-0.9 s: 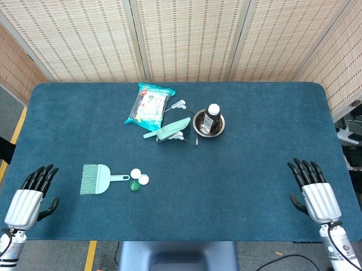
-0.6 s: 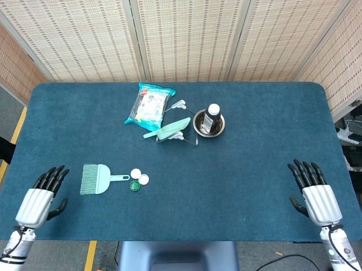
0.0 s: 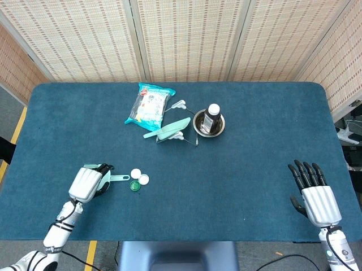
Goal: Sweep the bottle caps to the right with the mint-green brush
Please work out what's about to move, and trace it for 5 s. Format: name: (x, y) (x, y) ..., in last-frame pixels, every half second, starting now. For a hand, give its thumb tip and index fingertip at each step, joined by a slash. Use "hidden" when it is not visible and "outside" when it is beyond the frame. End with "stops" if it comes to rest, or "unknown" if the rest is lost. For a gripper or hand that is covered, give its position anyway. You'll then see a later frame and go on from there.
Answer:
mint-green brush: (101, 179) (101, 179) (101, 179) (100, 179) (104, 178) (119, 177) (133, 179) (155, 184) (165, 184) (126, 172) (101, 183)
white bottle cap: (136, 173) (136, 173) (136, 173) (136, 173) (136, 173) (136, 173) hidden hidden (173, 177) stops
white bottle cap: (144, 180) (144, 180) (144, 180) (144, 180) (144, 180) (144, 180) (144, 180) (162, 184) (174, 186) stops
green bottle cap: (135, 186) (135, 186) (135, 186) (135, 186) (135, 186) (135, 186) hidden hidden (169, 195) stops
left robot hand: (108, 183)/(113, 168) (117, 183)/(122, 167) (122, 182)/(128, 169) (119, 182)/(124, 168) (119, 180)/(125, 166) (129, 177)/(131, 165) (140, 176)/(140, 166) (163, 184)/(164, 173) (172, 185)/(174, 175) (137, 179)/(140, 169) (119, 187)/(126, 172)
right robot hand: (292, 197)/(289, 165) (292, 197)/(290, 164) (293, 198)/(291, 165) (293, 198)/(290, 166) (292, 200)/(288, 167) (291, 201)/(287, 168) (290, 202)/(285, 169) (291, 202)/(286, 169) (292, 201)/(288, 168) (288, 203)/(284, 170) (286, 203)/(280, 171)

